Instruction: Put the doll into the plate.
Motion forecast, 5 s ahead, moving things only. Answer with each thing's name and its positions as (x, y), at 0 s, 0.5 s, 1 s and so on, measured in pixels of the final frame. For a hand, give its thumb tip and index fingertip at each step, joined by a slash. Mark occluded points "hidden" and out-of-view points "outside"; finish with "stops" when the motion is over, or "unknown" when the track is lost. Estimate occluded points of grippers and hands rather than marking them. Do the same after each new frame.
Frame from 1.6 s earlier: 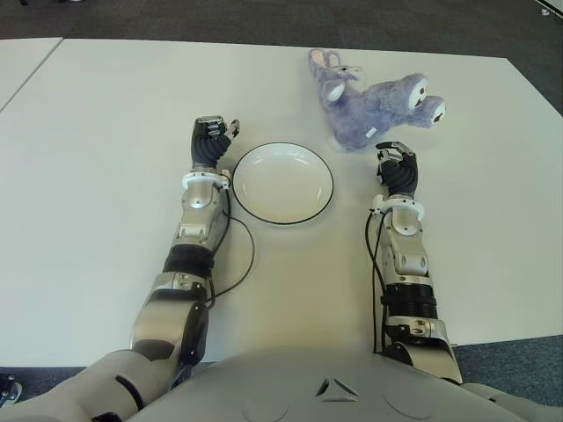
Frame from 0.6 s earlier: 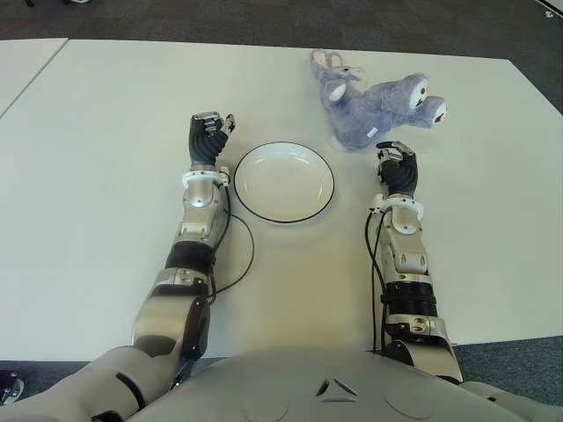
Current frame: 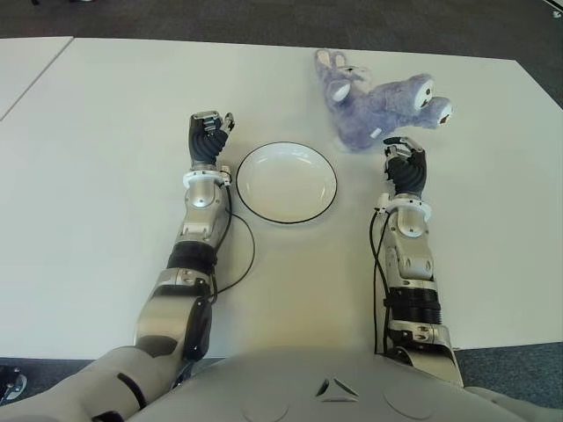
purple plush rabbit: (375, 104) (379, 105) (381, 105) (381, 105) (381, 105) (381, 105) (380, 105) (376, 104) (366, 101) (361, 100) (359, 100)
white plate with dark rim: (287, 182) (288, 183) (289, 183) (289, 183) (289, 183) (289, 183) (288, 183) (285, 183) (277, 184) (272, 184) (271, 184)
left robot hand: (230, 115)/(212, 127) (229, 115)/(211, 126) (229, 114)/(211, 126) (230, 114)/(212, 126) (230, 114)/(212, 126) (230, 113)/(212, 125) (230, 112)/(212, 124) (223, 108)/(205, 122) (216, 108)/(199, 122) (211, 100)/(191, 116) (203, 94)/(182, 113)
right robot hand: (388, 149)/(384, 142) (397, 139)/(393, 130) (403, 129)/(398, 118) (402, 118)/(397, 105) (394, 97)/(390, 85) (382, 69)/(376, 57) (374, 50)/(369, 40) (375, 46)/(371, 38) (375, 47)/(371, 38) (349, 47)/(370, 1) (345, 53)/(367, 10)

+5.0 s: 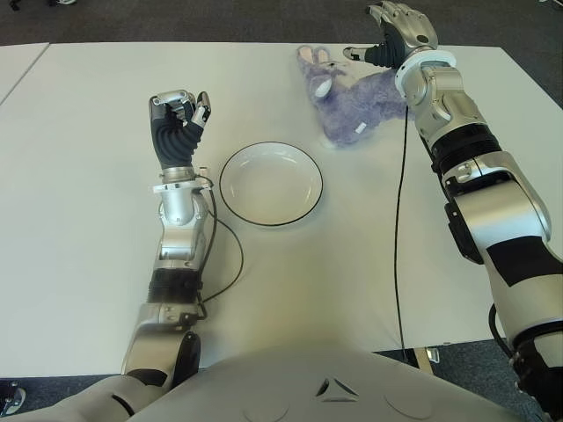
right robot hand: (345, 53)/(367, 10) (339, 61)/(361, 20) (333, 68)/(355, 30) (328, 79)/(349, 43) (325, 98)/(341, 65) (327, 116)/(346, 81) (332, 120)/(348, 86) (334, 123)/(352, 89) (334, 123)/(353, 90) (342, 122)/(353, 90) (350, 121)/(356, 90)

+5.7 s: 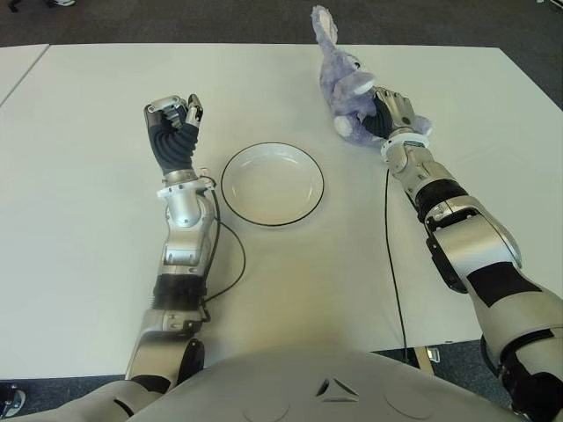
purple plush rabbit: (360, 95) (360, 92) (355, 78) (349, 63) (344, 48) (328, 60) (313, 75) (301, 85) (291, 99) (286, 115) (286, 130)
left robot hand: (194, 97)/(178, 118) (194, 97)/(178, 118) (193, 98)/(177, 119) (193, 99)/(177, 121) (193, 101)/(176, 122) (193, 101)/(176, 122) (192, 102)/(175, 123) (192, 105)/(176, 126) (193, 109)/(177, 129) stops
right robot hand: (361, 120)/(368, 91) (362, 113)/(370, 85) (360, 100)/(371, 71) (358, 87)/(373, 55) (356, 73)/(374, 40) (347, 84)/(364, 50) (338, 97)/(354, 62) (328, 107)/(345, 71) (319, 120)/(335, 85) (313, 135)/(327, 100) (310, 146)/(320, 112)

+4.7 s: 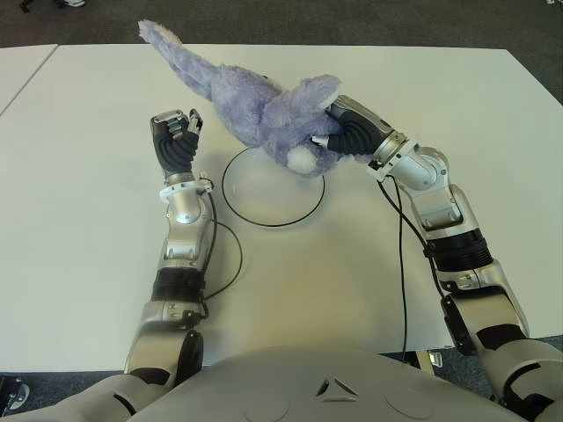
purple plush rabbit: (285, 120) (286, 135) (288, 150) (289, 155) (291, 157) (295, 157) (304, 152) (309, 149) (311, 151) (311, 154) (307, 156)
white plate with dark rim: (273, 184) (273, 184) (273, 184) (273, 184) (275, 184) (279, 184) (287, 178) (291, 174) (292, 175) (290, 180) (287, 186)
right robot hand: (311, 139)/(324, 105) (310, 149)/(318, 116) (310, 161)/(315, 129) (311, 165)/(314, 132) (314, 167)/(317, 134) (318, 167)/(322, 134) (326, 163)/(330, 130) (330, 160)/(335, 128) (331, 161)/(336, 129) (328, 162)/(334, 129) (325, 160)/(327, 127)

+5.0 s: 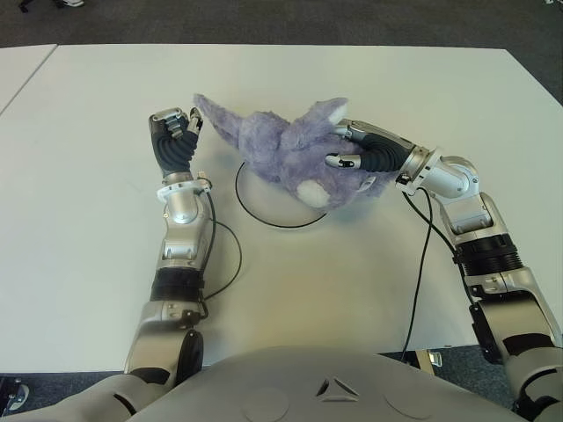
right robot hand: (325, 160)/(327, 127) (329, 152)/(327, 122) (331, 149)/(329, 120) (339, 143)/(332, 114) (371, 106)/(350, 76) (397, 81)/(376, 52) (416, 68)/(400, 33) (431, 62)/(420, 26) (442, 69)/(433, 37) (445, 78)/(437, 50) (441, 93)/(433, 73)

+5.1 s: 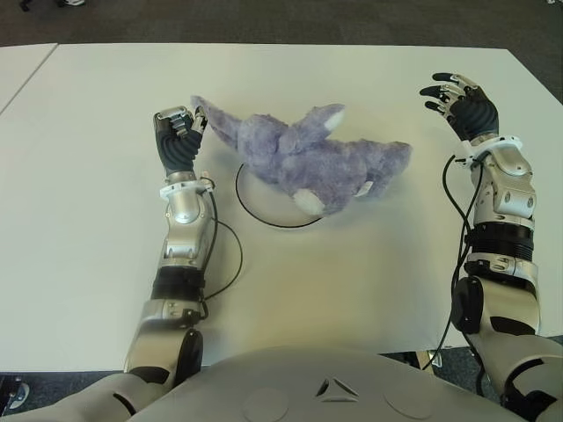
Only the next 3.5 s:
right robot hand: (441, 95)/(432, 76) (435, 103)/(427, 87) (420, 121)/(412, 108) (413, 131)/(406, 118) (416, 132)/(411, 118) (419, 132)/(417, 118) (418, 134)/(414, 121) (417, 134)/(414, 121)

